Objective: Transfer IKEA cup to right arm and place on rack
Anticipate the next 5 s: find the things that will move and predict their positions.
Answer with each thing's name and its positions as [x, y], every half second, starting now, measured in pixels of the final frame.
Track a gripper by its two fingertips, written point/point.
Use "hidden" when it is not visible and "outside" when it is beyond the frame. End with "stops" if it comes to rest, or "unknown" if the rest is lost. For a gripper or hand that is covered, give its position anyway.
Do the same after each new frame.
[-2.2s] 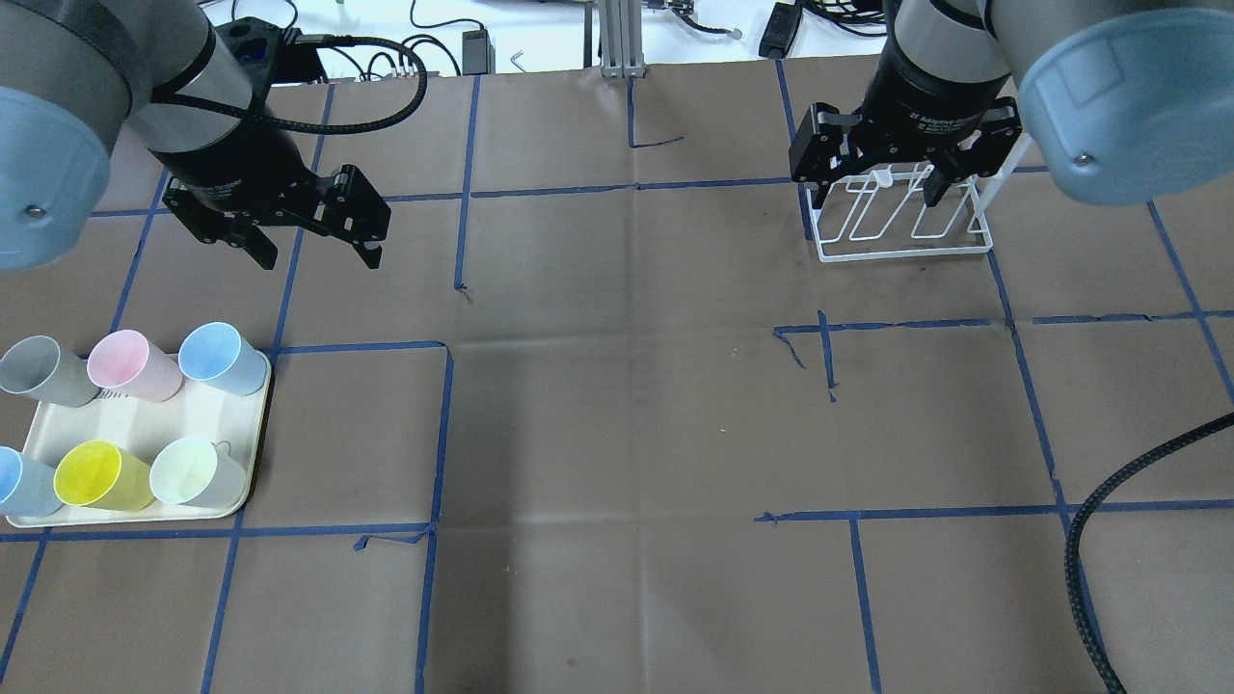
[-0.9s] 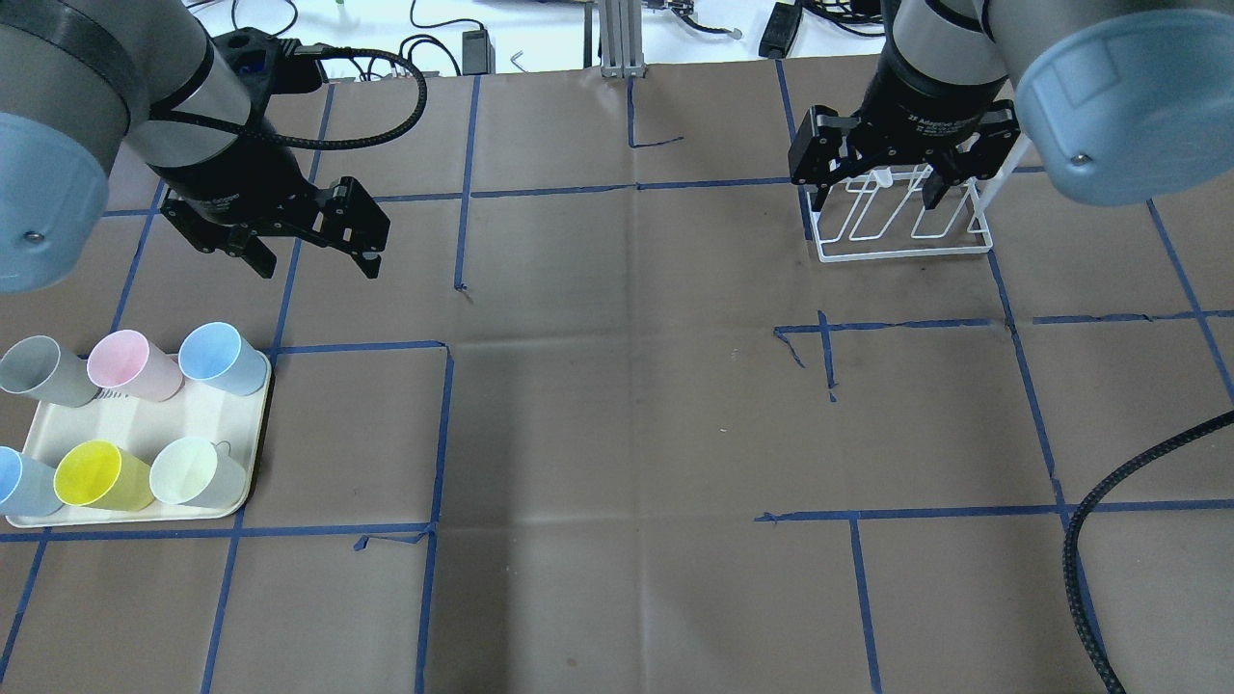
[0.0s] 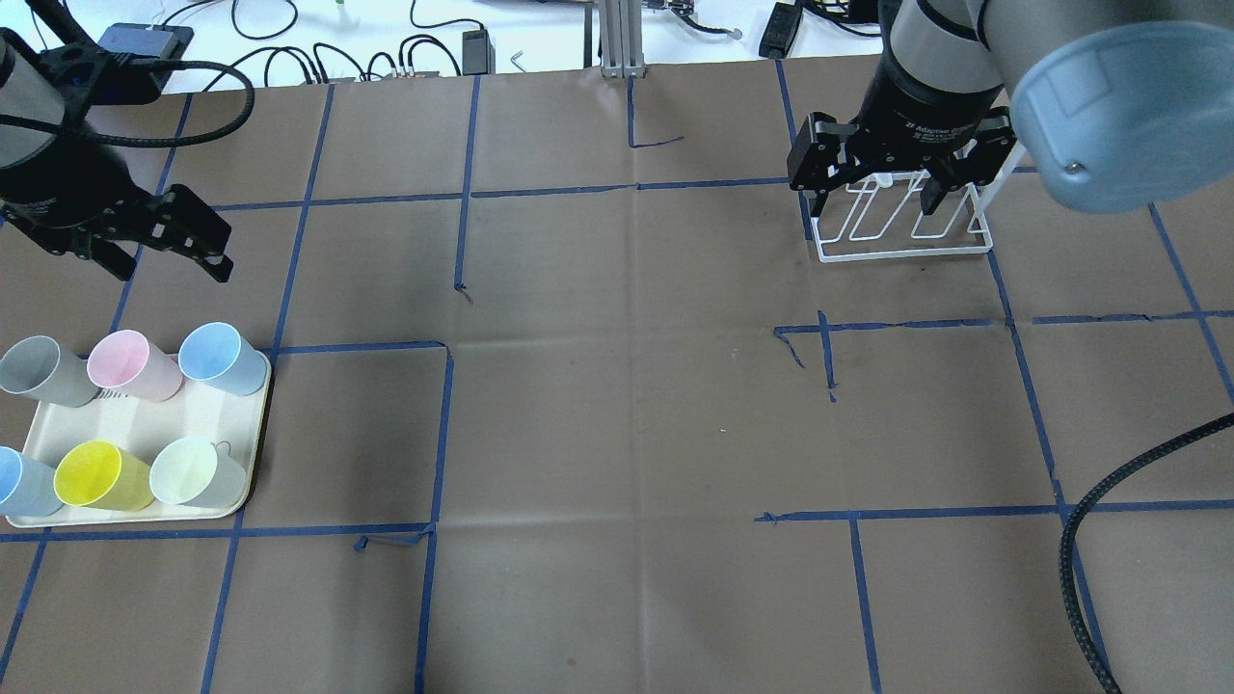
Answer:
light blue cup: [224, 359] [224, 359] [224, 359] [224, 359] [224, 359] [222, 361] [208, 354] [190, 343] [151, 271] [188, 182] [289, 81]
robot's left gripper: [137, 274]/[228, 275] [95, 297]/[178, 300] [151, 324]/[227, 323] [190, 347]/[261, 346] [208, 371]/[276, 370] [204, 376]/[270, 376] [224, 373]/[244, 374] [210, 335]/[212, 335] [161, 260]/[163, 260] [198, 167]/[199, 167] [288, 71]/[289, 71]
robot's right gripper: [816, 210]/[918, 209] [817, 209]/[918, 208] [817, 209]/[919, 208] [817, 209]/[919, 207] [817, 209]/[919, 207] [817, 209]/[919, 207] [817, 209]/[918, 207] [815, 208]/[917, 206] [810, 198]/[910, 198] [755, 166]/[843, 186] [698, 145]/[769, 187]

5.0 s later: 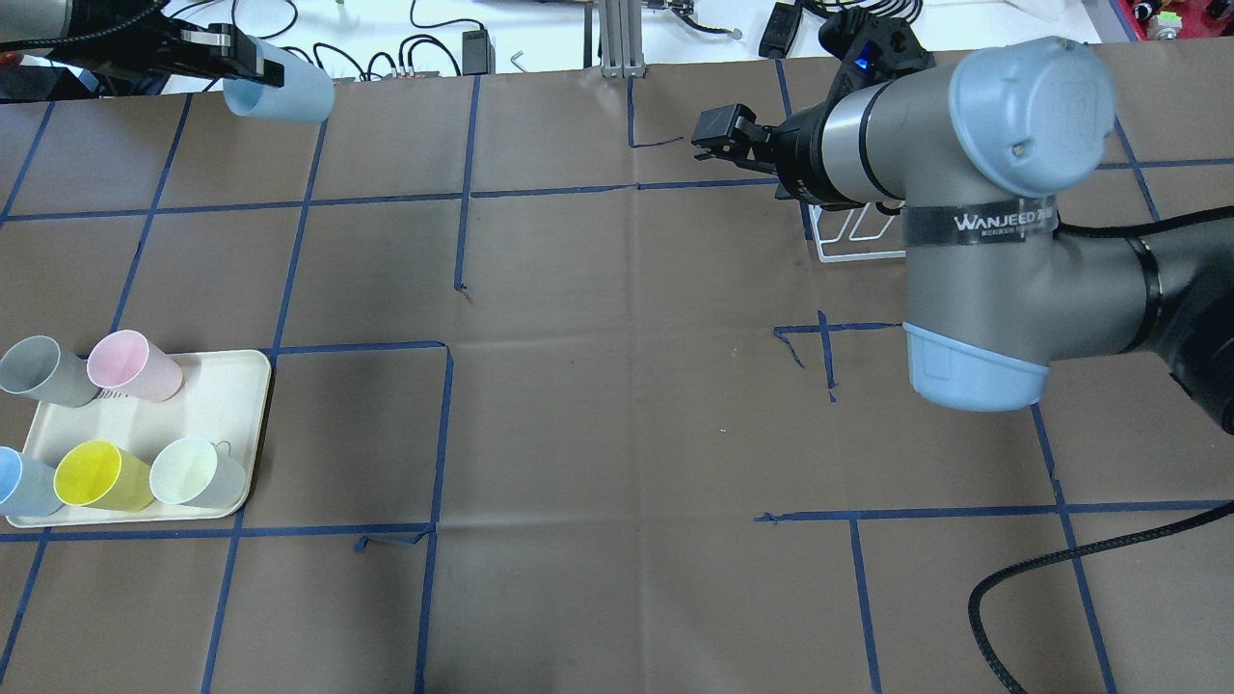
light blue cup: [280, 87] [377, 60] [474, 92] [536, 131] [553, 151] [569, 170] stops
robot's left gripper: [280, 77]/[281, 77] [377, 56]/[379, 56] [468, 112]/[470, 112] [544, 176]/[545, 177] [555, 197]/[556, 198] stops
robot's right gripper: [703, 149]/[775, 188] [690, 110]/[733, 182] [711, 92]/[715, 178] [727, 79]/[721, 163] [709, 105]/[705, 187] [669, 124]/[664, 207] [637, 129]/[635, 212] [606, 116]/[605, 199] [599, 106]/[599, 190] [594, 113]/[595, 182] [590, 121]/[591, 178]

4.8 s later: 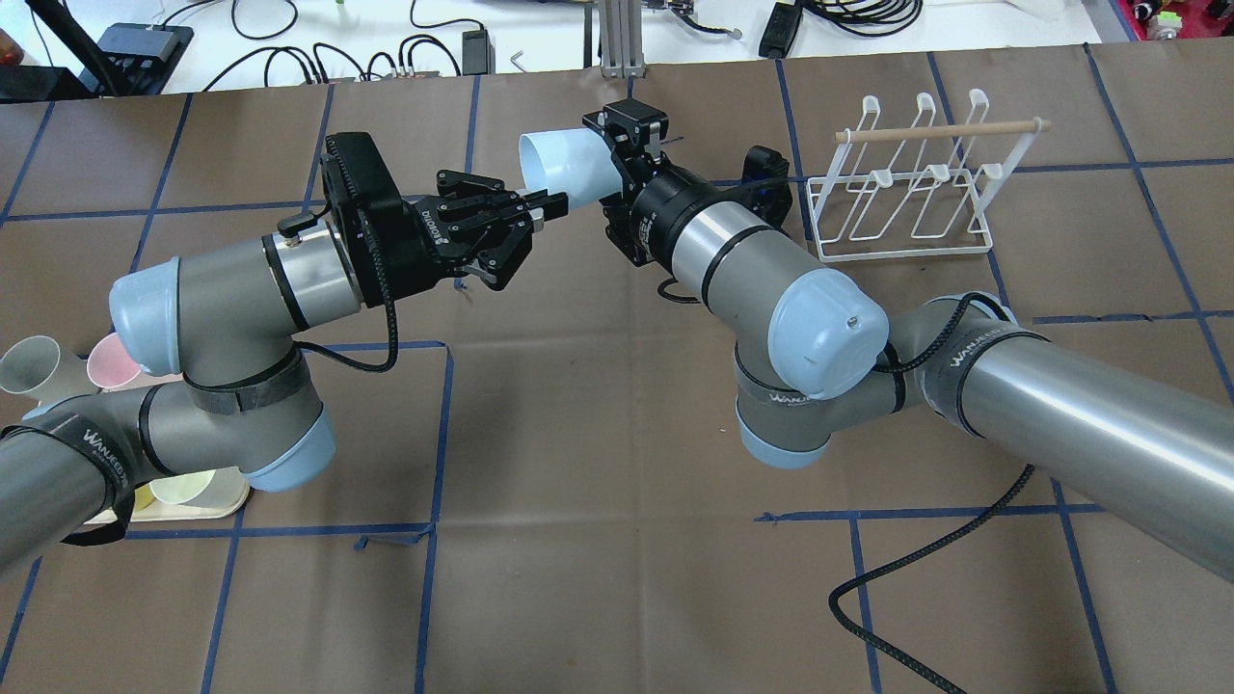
light blue cup: [573, 168] [573, 169] [573, 170] [618, 131] [713, 106] [801, 81] [855, 57] [885, 56] [878, 88] [865, 116] [860, 125]
robot's left gripper: [566, 198]/[567, 200] [560, 187]/[566, 195] [530, 160]/[569, 216] [455, 137]/[502, 191] [362, 124]/[423, 155] [354, 104]/[425, 118] [335, 138]/[418, 141] [270, 215]/[367, 219] [228, 249]/[326, 251] [129, 335]/[222, 338] [86, 413]/[171, 413]
robot's right gripper: [591, 120]/[592, 177] [589, 123]/[591, 180] [590, 122]/[591, 179] [633, 78]/[639, 134] [726, 39]/[746, 85] [799, 27]/[844, 46] [841, 3]/[893, 3] [867, 15]/[918, 14] [861, 45]/[911, 44] [856, 43]/[920, 43] [852, 39]/[925, 39]

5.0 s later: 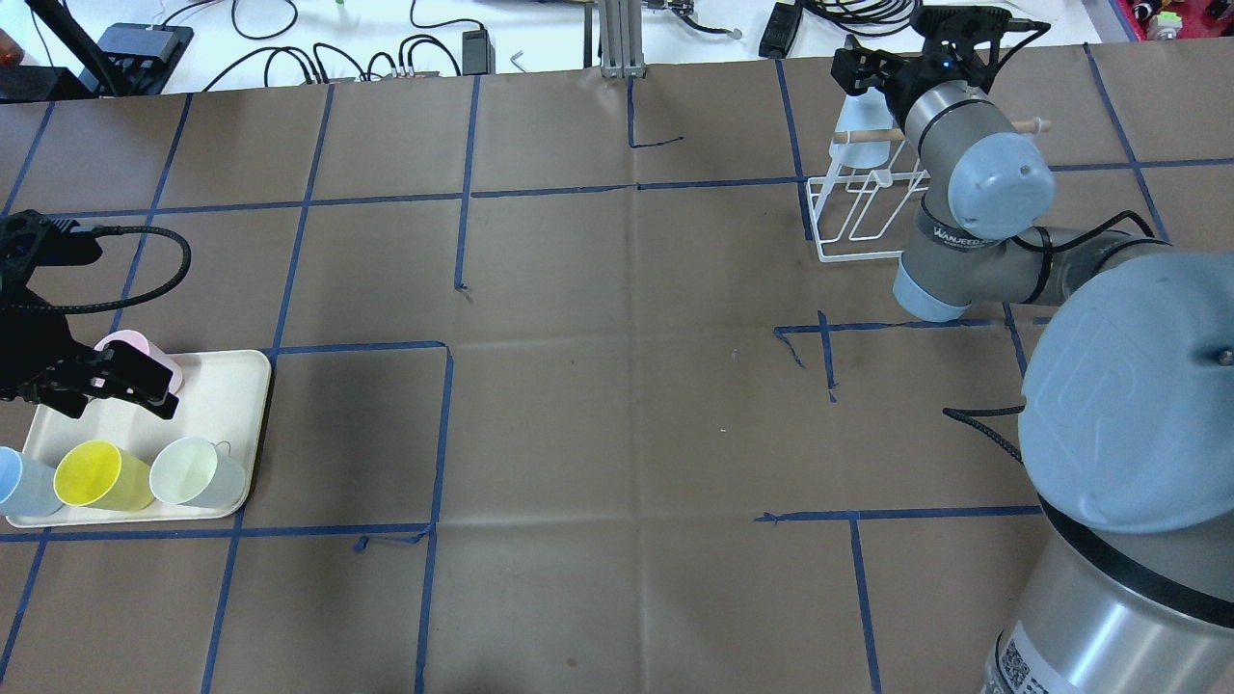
pale white cup: [197, 474] [197, 474] [197, 474] [197, 474] [190, 470] [182, 464] [158, 418] [117, 325] [106, 225] [234, 87] [326, 18]
robot's left gripper: [88, 408]/[173, 408] [111, 442]/[190, 442] [157, 460]/[231, 459] [182, 470]/[253, 469] [181, 469]/[247, 469] [208, 470]/[219, 470] [178, 429]/[181, 429] [89, 324]/[91, 324] [121, 217]/[123, 217] [235, 83]/[236, 83] [319, 16]/[320, 17]
robot's right gripper: [852, 40]/[925, 40] [850, 4]/[927, 4] outside outside/[859, 10] outside/[788, 50] outside/[763, 73] outside/[763, 84] outside/[761, 87] [753, 2]/[746, 93] [725, 15]/[715, 107] [715, 40]/[706, 131]

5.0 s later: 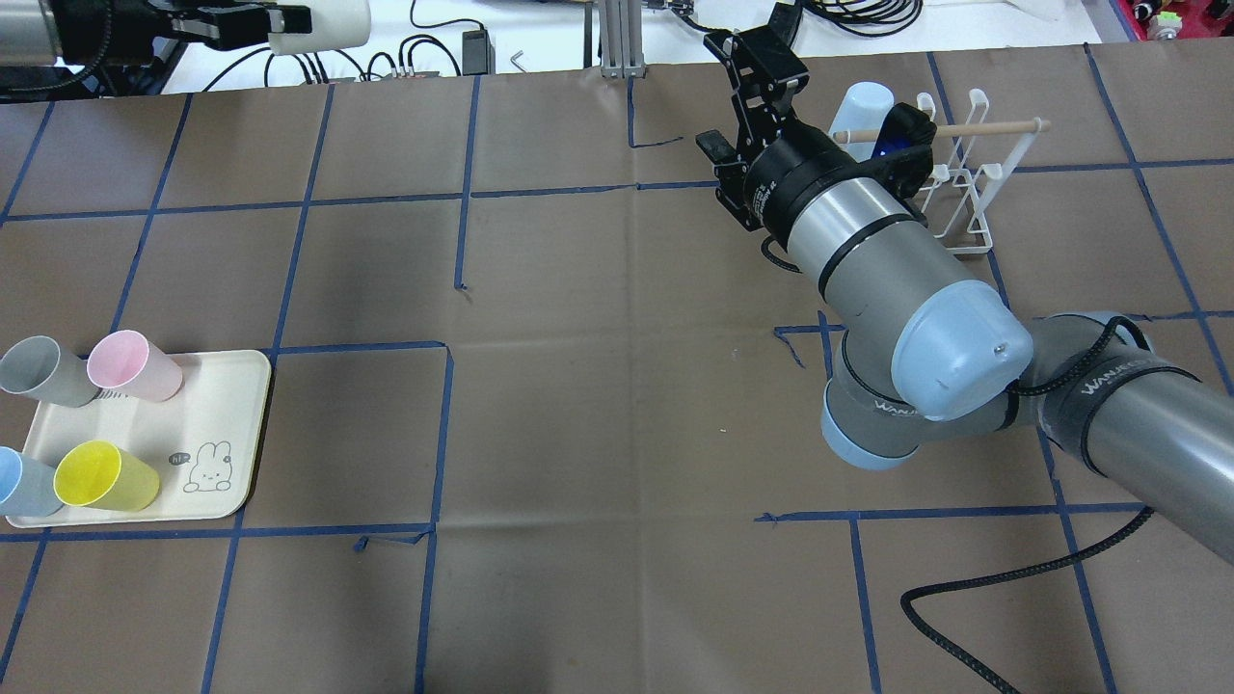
pale white cup: [318, 15] [402, 46] [487, 77] [541, 108] [562, 128] stops
robot's left gripper: [308, 18]/[309, 18] [414, 35]/[414, 37] [484, 106]/[485, 107] [549, 140]/[550, 141] [558, 159]/[559, 161] stops
robot's right gripper: [715, 39]/[705, 130] [715, 47]/[705, 138] [712, 47]/[704, 137] [702, 53]/[697, 140] [684, 55]/[680, 142] [654, 65]/[654, 149] [636, 67]/[636, 152] [616, 66]/[617, 151] [599, 69]/[601, 154] [578, 70]/[583, 155] [572, 76]/[577, 153]

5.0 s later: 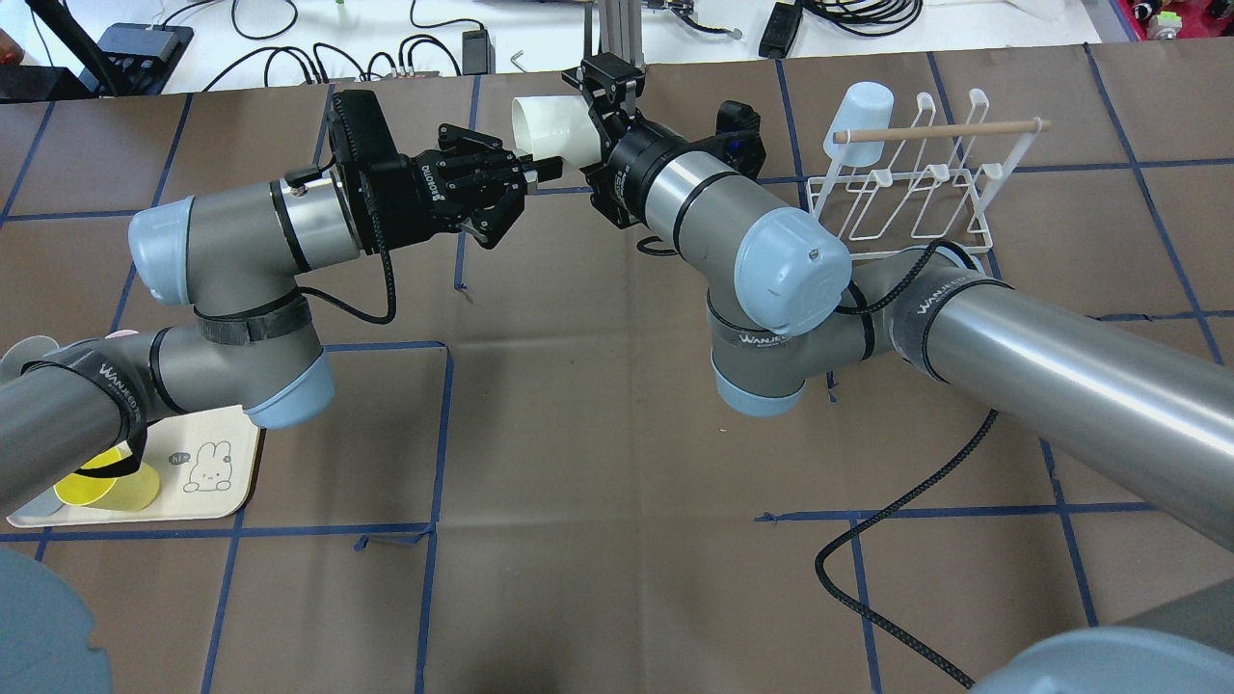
pale white cup: [563, 131] [563, 131] [564, 131] [565, 132] [564, 133] [597, 111] [673, 84] [774, 65] [854, 54] [926, 45] [998, 36]
robot's left gripper: [560, 162]/[561, 164] [560, 161]/[561, 163] [560, 161]/[561, 162] [556, 153]/[563, 167] [515, 125]/[551, 184] [408, 102]/[449, 154] [332, 83]/[381, 114] [325, 27]/[386, 38] [325, 52]/[399, 56] [308, 143]/[399, 148] [280, 205]/[376, 210]
robot's right gripper: [573, 75]/[578, 153] [570, 84]/[575, 150] [570, 87]/[574, 142] [569, 85]/[573, 141] [569, 85]/[573, 140] [592, 69]/[595, 121] [690, 19]/[699, 68] [774, 3]/[801, 36] [855, 3]/[896, 13] [932, 8]/[980, 5] outside

